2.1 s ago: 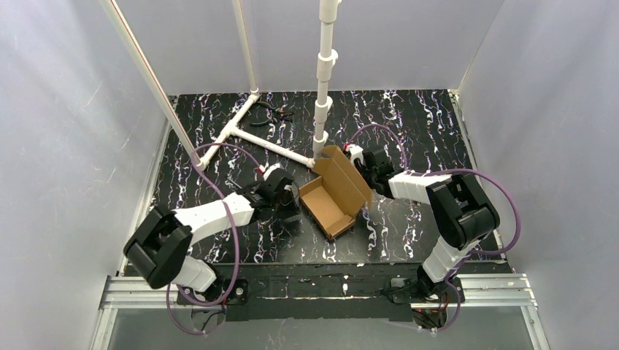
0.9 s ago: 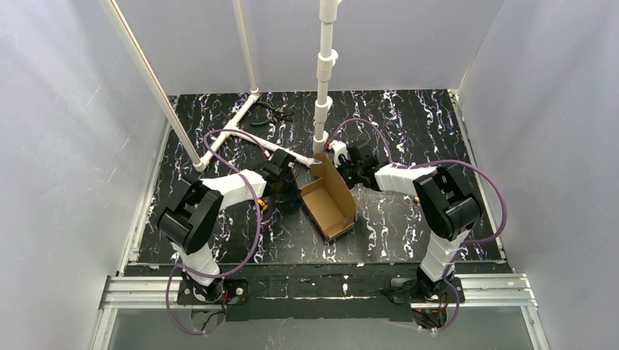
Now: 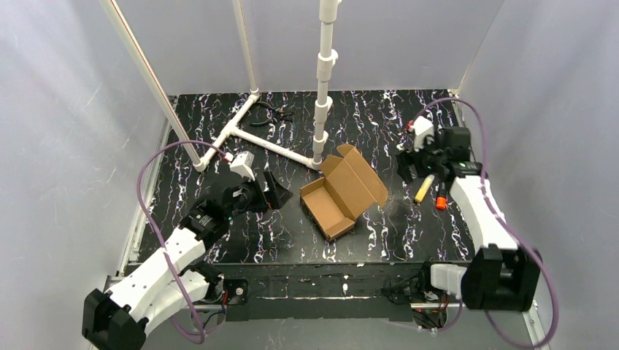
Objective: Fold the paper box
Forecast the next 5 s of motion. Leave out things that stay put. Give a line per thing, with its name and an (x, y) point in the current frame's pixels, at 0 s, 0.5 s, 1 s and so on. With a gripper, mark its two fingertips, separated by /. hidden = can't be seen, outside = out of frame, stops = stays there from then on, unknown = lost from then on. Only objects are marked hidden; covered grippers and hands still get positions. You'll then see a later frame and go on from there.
yellow highlighter: (424, 189) (424, 189) (424, 189) (424, 189) (425, 185) (407, 153) (363, 177) (334, 195) (334, 204) stops
robot's left gripper: (269, 196)/(292, 193) (274, 216)/(294, 212) (272, 214)/(292, 210) (270, 215)/(291, 210) (266, 218)/(287, 213) (260, 220)/(283, 215) (258, 221)/(280, 215) (257, 222)/(278, 214) (252, 222)/(275, 213) (246, 210)/(273, 204) (275, 198)/(298, 204)
robot's right gripper: (398, 171)/(419, 158) (415, 186)/(439, 185) (418, 182)/(439, 188) (421, 186)/(430, 189) (425, 182)/(430, 182) (397, 153)/(399, 150) (351, 181)/(351, 176) (335, 193)/(335, 188) (330, 200)/(338, 183) (363, 184)/(372, 164) (377, 177)/(392, 168)

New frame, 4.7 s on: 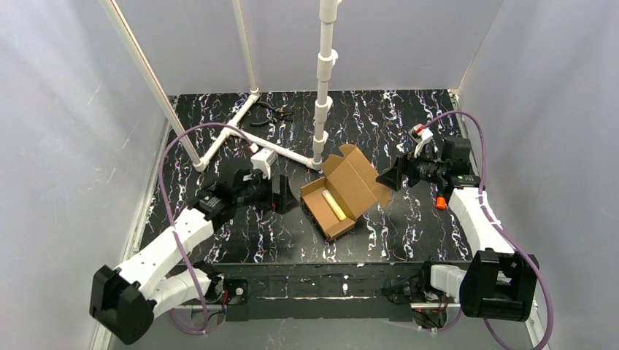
black marker with orange cap: (442, 194) (442, 194) (442, 194) (442, 194) (442, 194) (441, 193) (440, 192) (423, 191) (396, 189) (369, 188) (359, 198)
robot's left gripper: (276, 197)/(299, 203) (291, 187)/(311, 190) (294, 189)/(311, 191) (279, 195)/(297, 198) (272, 192)/(295, 199) (260, 199)/(284, 209) (256, 197)/(280, 206) (252, 196)/(278, 204) (257, 198)/(281, 207) (277, 203)/(295, 206) (280, 206)/(295, 202)
robot's right gripper: (377, 177)/(391, 168) (374, 181)/(377, 180) (376, 162)/(376, 162) (360, 168)/(362, 157) (413, 171)/(437, 157) (436, 196)/(455, 196) (437, 195)/(445, 195) (438, 193)/(447, 193) (420, 182)/(424, 179) (364, 195)/(363, 188) (352, 205)/(352, 198)

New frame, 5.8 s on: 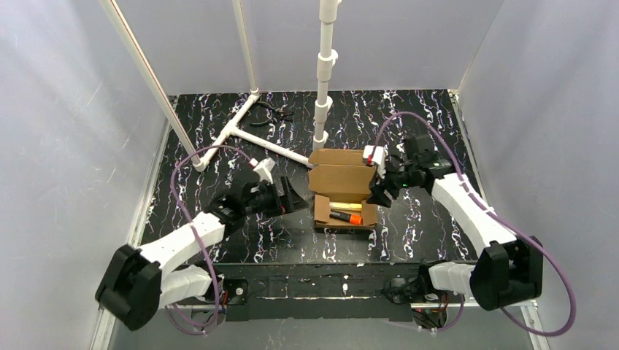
brown cardboard box: (345, 190) (345, 190) (343, 190) (340, 191) (333, 188) (320, 184) (314, 181) (316, 181) (317, 182) stops
yellow highlighter: (344, 206) (344, 206) (343, 205) (339, 206) (332, 205) (327, 198) (324, 195) (325, 195) (324, 200) hidden hidden
black marker with orange cap: (345, 218) (345, 218) (342, 217) (337, 218) (332, 217) (330, 209) (331, 205) (330, 208) (328, 213) (327, 217) (328, 220)
robot's left gripper: (291, 208)/(308, 204) (304, 212)/(319, 211) (313, 206)/(314, 206) (305, 209)/(307, 210) (300, 211)/(301, 211) (302, 217)/(303, 216) (304, 218)/(305, 217) (306, 217)/(307, 216) (310, 217)/(311, 216) stops
robot's right gripper: (366, 201)/(370, 184) (377, 212)/(385, 197) (376, 210)/(385, 196) (376, 210)/(385, 195) (372, 211)/(381, 196) (353, 209)/(366, 196) (345, 204)/(360, 191) (349, 200)/(358, 181) (345, 187)/(358, 169) (353, 192)/(359, 184) (354, 189)/(355, 189)

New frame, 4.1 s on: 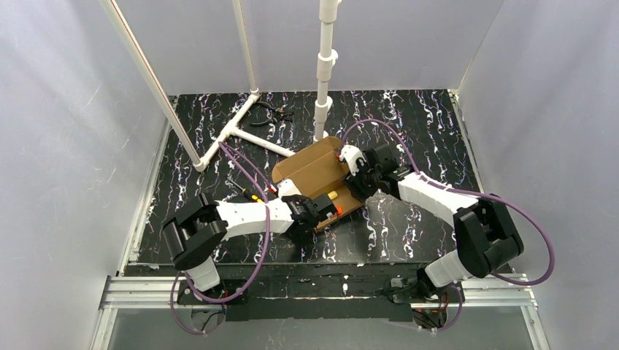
robot's left gripper: (307, 220)/(308, 219) (310, 220)/(311, 219) (305, 223)/(307, 222) (304, 223)/(306, 222) (305, 223)/(307, 222) (306, 222)/(308, 221) (304, 223)/(308, 221) (304, 223)/(309, 220) (306, 222)/(312, 219) (298, 221)/(313, 215) (294, 220)/(322, 225)
robot's right gripper: (353, 194)/(362, 183) (356, 188)/(356, 188) (352, 194)/(360, 185) (352, 193)/(360, 184) (353, 196)/(353, 196) (353, 194)/(356, 191) (354, 198)/(363, 189) (354, 198)/(362, 188) (355, 190)/(355, 190) (353, 194)/(364, 182) (361, 198)/(372, 180)

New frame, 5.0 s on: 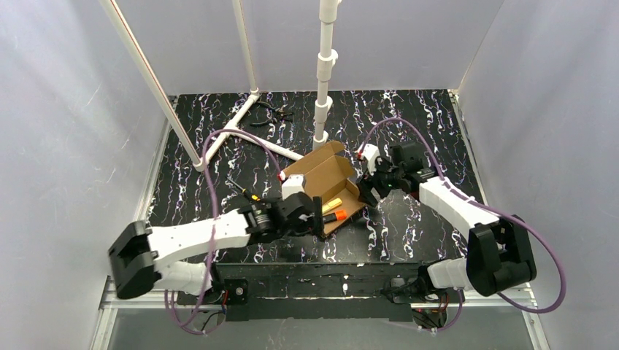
robot's left gripper: (294, 224)/(323, 224) (276, 187)/(298, 187) (284, 165)/(299, 164) (297, 171)/(302, 171) (307, 175)/(308, 175) (309, 173)/(310, 174) (311, 174)/(312, 175) (310, 169)/(317, 177) (281, 155)/(302, 164) (269, 196)/(279, 196) (284, 188)/(295, 189)
robot's right gripper: (358, 198)/(370, 181) (361, 201)/(371, 181) (361, 201)/(371, 182) (361, 202)/(370, 183) (362, 200)/(372, 181) (373, 184)/(386, 169) (369, 169)/(373, 168) (356, 171)/(359, 170) (356, 172)/(359, 171) (356, 170)/(359, 169) (352, 163)/(356, 160)

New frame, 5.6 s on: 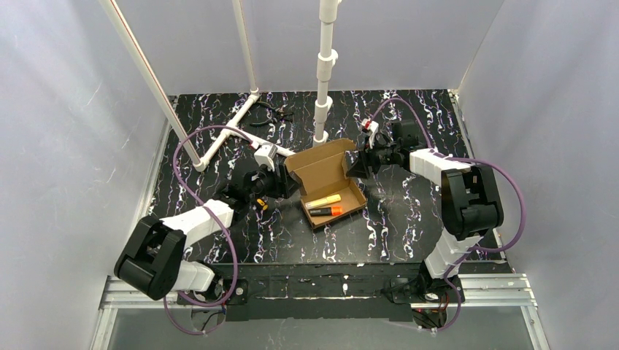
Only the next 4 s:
robot's left gripper: (288, 182)/(300, 184) (289, 181)/(302, 182) (291, 182)/(302, 183) (298, 184)/(306, 184) (305, 180)/(306, 180) (296, 182)/(305, 185) (279, 158)/(295, 163) (291, 148)/(305, 157) (306, 160)/(307, 160)
robot's right gripper: (346, 173)/(351, 165) (344, 173)/(351, 163) (342, 169)/(345, 158) (343, 172)/(346, 162) (344, 173)/(347, 163) (349, 175)/(351, 164) (353, 168)/(357, 157) (353, 160)/(355, 158) (352, 158)/(355, 156)

